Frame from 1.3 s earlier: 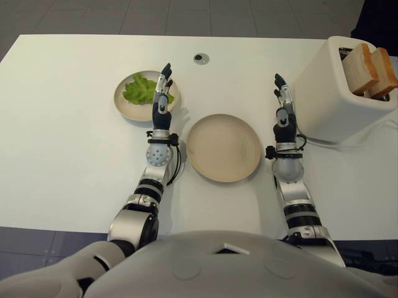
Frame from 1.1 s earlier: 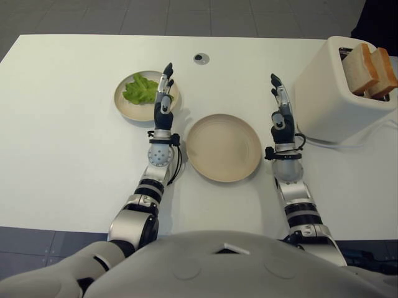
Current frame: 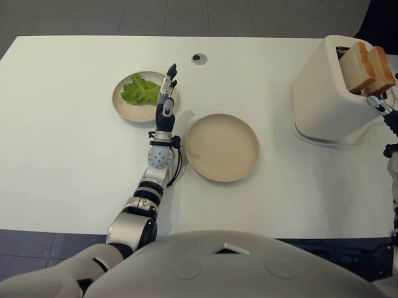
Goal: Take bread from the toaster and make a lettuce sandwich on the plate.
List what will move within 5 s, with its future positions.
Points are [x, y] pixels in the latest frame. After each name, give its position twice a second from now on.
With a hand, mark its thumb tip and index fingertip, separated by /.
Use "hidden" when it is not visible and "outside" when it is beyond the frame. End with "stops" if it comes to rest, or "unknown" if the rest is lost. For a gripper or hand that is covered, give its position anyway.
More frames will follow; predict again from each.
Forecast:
white bread slice: [376, 74] [372, 70] [328, 82] [248, 124] [220, 150] stops
white bread slice: [358, 70] [353, 67] [355, 66] [360, 67] [362, 68] [362, 68] [362, 68] [362, 68] [362, 68] [362, 65] [371, 47]
green lettuce leaf: [146, 91] [146, 91] [146, 91] [146, 91] [146, 91] [146, 91] [145, 92] [186, 119] [226, 146] stops
beige round plate: [146, 96] [146, 96] [146, 96] [146, 96] [146, 96] [146, 96] [143, 92] [149, 97] [155, 102] stops
left robot hand: [168, 110]/[175, 65] [166, 112]/[173, 66] [164, 114]/[171, 66] [163, 113]/[170, 66] [180, 107]/[171, 61] [157, 106]/[137, 79] [144, 91]/[142, 73] [184, 127]/[184, 104] [224, 164]/[226, 135] [217, 158]/[216, 124] [206, 147]/[203, 109]
right robot hand: [369, 99]/[397, 76] [368, 78]/[392, 66] [336, 80]/[357, 69] [264, 109]/[284, 100] [242, 147]/[241, 107] [240, 154]/[239, 113] [236, 156]/[235, 115] [277, 130]/[292, 80] [318, 105]/[349, 45] [343, 87]/[368, 53] [382, 53]/[397, 50]

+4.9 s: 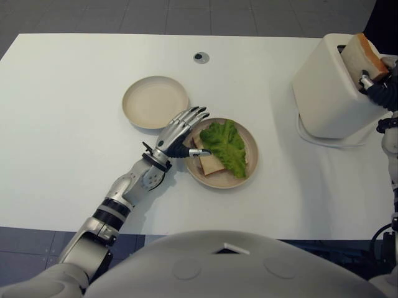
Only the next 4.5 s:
white bread slice: [220, 150] [220, 150] [220, 150] [220, 150] [221, 150] [220, 133] [219, 111] [218, 94] stops
white bread slice: [363, 63] [269, 108] [226, 140] [221, 142] [223, 143] [223, 125] [222, 103] [221, 85] stops
green lettuce leaf: [226, 146] [226, 146] [226, 146] [226, 146] [227, 145] [226, 127] [225, 106] [225, 88] stops
beige round plate: [221, 153] [221, 153] [221, 153] [220, 153] [221, 152] [221, 134] [221, 112] [220, 94] [221, 94] [223, 95]
left robot hand: [211, 153]/[209, 115] [172, 130]/[161, 73] [190, 159]/[198, 109] [203, 185]/[221, 142] [209, 174]/[221, 152] [213, 163]/[222, 144] [217, 154]/[224, 132] [207, 141]/[215, 111] [161, 114]/[172, 64] [171, 104]/[169, 65]
right robot hand: [363, 73]/[383, 60] [285, 104]/[293, 90] [237, 127]/[239, 114] [228, 129]/[228, 117] [286, 79]/[282, 44] [277, 87]/[274, 54] [247, 112]/[246, 89] [235, 128]/[234, 108] [279, 112]/[273, 71] [274, 119]/[269, 76]

